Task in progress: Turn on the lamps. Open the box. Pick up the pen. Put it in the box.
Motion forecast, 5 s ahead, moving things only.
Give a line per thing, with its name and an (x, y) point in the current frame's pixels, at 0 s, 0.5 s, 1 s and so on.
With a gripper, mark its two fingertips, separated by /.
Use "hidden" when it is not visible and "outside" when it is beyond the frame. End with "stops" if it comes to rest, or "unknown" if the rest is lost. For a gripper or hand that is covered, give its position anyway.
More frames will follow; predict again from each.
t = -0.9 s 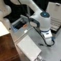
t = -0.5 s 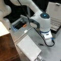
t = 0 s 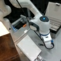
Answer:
black and silver pen: (45, 45) (45, 45) (45, 45) (45, 45) (45, 45) (45, 45) (46, 44) (45, 38) (46, 33) (47, 28) (49, 24)
gripper: (46, 47)/(43, 40) (46, 48)/(43, 41) (46, 48)/(43, 42) (46, 48)/(44, 42) (46, 47)/(44, 44) (45, 46)/(45, 45) (46, 44)/(45, 44) (45, 39)/(45, 38) (44, 34)/(44, 33) (45, 28)/(46, 27) (47, 25)/(48, 24)

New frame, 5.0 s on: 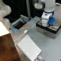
black and silver pen: (49, 24) (49, 23) (50, 23) (51, 23) (51, 23) (52, 24) stops
gripper: (47, 25)/(48, 24) (49, 23)/(49, 23) (50, 23)/(50, 22) (50, 23)/(50, 23) (50, 23)/(51, 23) (50, 24)/(51, 22) (48, 25)/(52, 21) (47, 24)/(51, 19) (45, 26)/(50, 22) (39, 30)/(45, 25) (37, 32)/(42, 27)

